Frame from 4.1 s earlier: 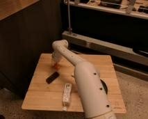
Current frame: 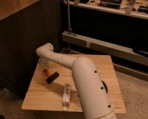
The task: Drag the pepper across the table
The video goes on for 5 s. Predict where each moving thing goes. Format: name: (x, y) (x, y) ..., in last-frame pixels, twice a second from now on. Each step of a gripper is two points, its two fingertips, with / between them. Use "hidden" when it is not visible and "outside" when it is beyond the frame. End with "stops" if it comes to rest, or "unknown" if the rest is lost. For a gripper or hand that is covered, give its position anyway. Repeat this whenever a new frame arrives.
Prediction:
small orange-red pepper: (47, 73) (46, 74) (47, 74) (46, 74) (47, 74) (47, 74) (46, 74) (45, 75) (43, 76) (41, 78) (41, 79)
robot's right gripper: (48, 69)/(40, 72) (47, 71)/(39, 74) (49, 70)/(39, 74) (52, 69)/(39, 74) (50, 70)/(40, 74) (49, 71)/(41, 74) (48, 71)/(41, 74) (47, 73)/(40, 75) (43, 74)/(37, 77) (42, 75)/(36, 79) (41, 76)/(35, 80)

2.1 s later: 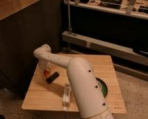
small orange-red pepper: (47, 74) (46, 74) (46, 74) (45, 75) (42, 77) (41, 78) (41, 80) (40, 81) (39, 82) (39, 83) (38, 84)
robot's right gripper: (50, 70)/(40, 74) (48, 71)/(41, 74) (48, 71)/(41, 74) (46, 73)/(40, 76) (43, 74)/(37, 78) (42, 75)/(36, 79) (41, 77)/(35, 81) (41, 78)/(35, 82) (40, 80)/(34, 84) (39, 80)/(33, 85) (39, 81)/(33, 86)

